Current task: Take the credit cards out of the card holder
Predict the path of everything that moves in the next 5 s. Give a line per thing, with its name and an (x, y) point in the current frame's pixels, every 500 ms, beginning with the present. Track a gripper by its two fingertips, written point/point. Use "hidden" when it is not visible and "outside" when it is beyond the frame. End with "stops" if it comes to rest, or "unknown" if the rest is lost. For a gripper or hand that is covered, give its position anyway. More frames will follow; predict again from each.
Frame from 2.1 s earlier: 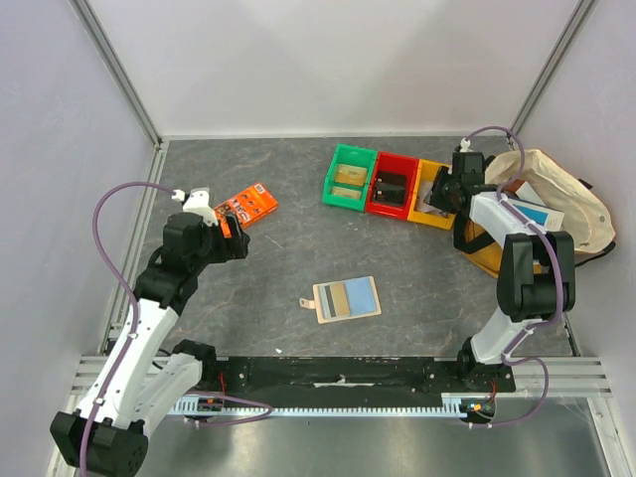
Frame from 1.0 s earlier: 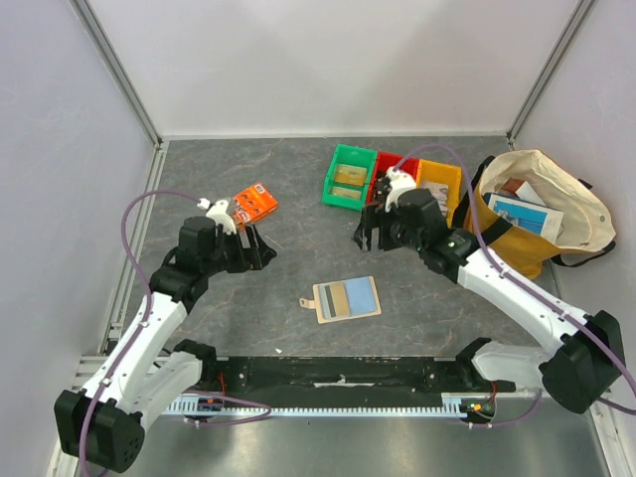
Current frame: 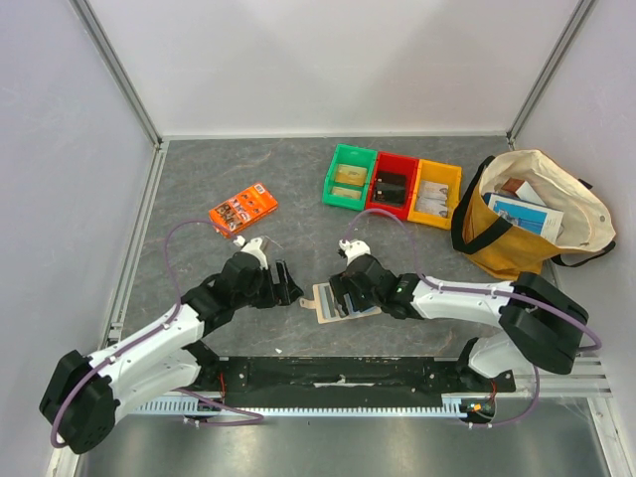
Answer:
robot's left gripper: (277, 294)/(301, 291) (280, 294)/(303, 292) (294, 300)/(312, 298) (308, 302)/(308, 302) (306, 307)/(306, 307) (305, 307)/(305, 307) (305, 308)/(305, 308) (305, 308)/(305, 308) (305, 308)/(305, 308) (302, 307)/(302, 307) (288, 287)/(306, 284)
robot's right gripper: (336, 304)/(361, 292) (345, 286)/(369, 276) (331, 305)/(353, 291) (333, 308)/(353, 295) (326, 312)/(347, 296) (324, 306)/(345, 291) (328, 308)/(343, 296) (334, 299)/(347, 289) (347, 284)/(362, 275) (349, 286)/(368, 275) (356, 280)/(360, 278)

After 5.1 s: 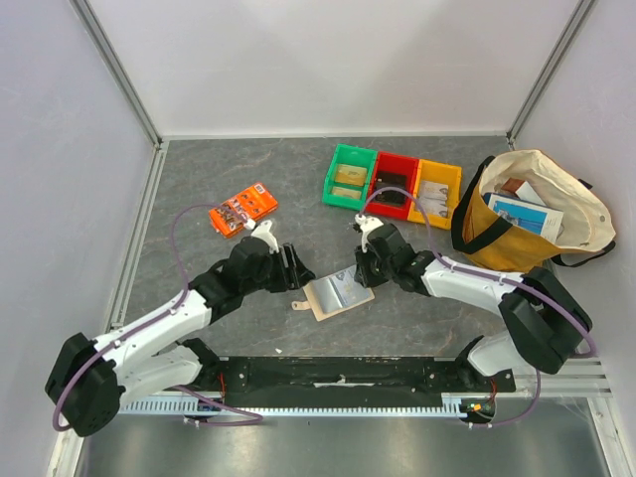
silver credit card: (350, 286) (349, 287) (347, 288) (347, 287) (344, 289) (342, 290) (336, 294) (322, 301) (322, 293) (324, 295) (320, 303)
robot's left gripper: (296, 278)/(313, 276) (327, 284)/(340, 281) (330, 293)/(340, 289) (333, 292)/(339, 289) (336, 292)/(337, 291) (333, 294)/(333, 294) (327, 301)/(327, 301) (314, 307)/(314, 307) (314, 294)/(314, 294) (317, 297)/(317, 297) (311, 304)/(311, 304)
robot's right gripper: (355, 278)/(359, 277) (356, 283)/(357, 283) (353, 285)/(354, 285) (353, 284)/(354, 284) (353, 283)/(353, 283) (350, 284)/(350, 284) (349, 284)/(349, 284) (352, 287)/(355, 286) (344, 269)/(355, 252) (334, 287)/(334, 262) (327, 292)/(327, 292)

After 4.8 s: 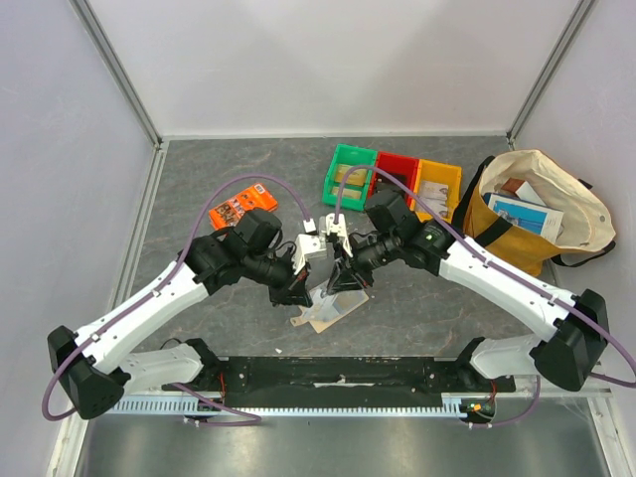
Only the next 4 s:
silver credit card: (321, 303) (319, 303) (320, 302) (356, 244) (422, 200) (430, 198) (432, 203) stops
robot's left gripper: (312, 304)/(312, 304) (309, 303)/(309, 303) (314, 299)/(314, 299) (275, 242)/(295, 261) (225, 226)/(257, 228) (224, 228)/(255, 229) (213, 226)/(246, 225) (167, 233)/(203, 224) (120, 257)/(155, 245)
robot's right gripper: (327, 292)/(327, 290) (326, 292)/(326, 292) (329, 297)/(329, 295) (356, 247)/(356, 247) (433, 200)/(433, 200) (429, 198)/(429, 198) (428, 190)/(446, 199) (443, 167)/(475, 174) (490, 206)/(529, 214)

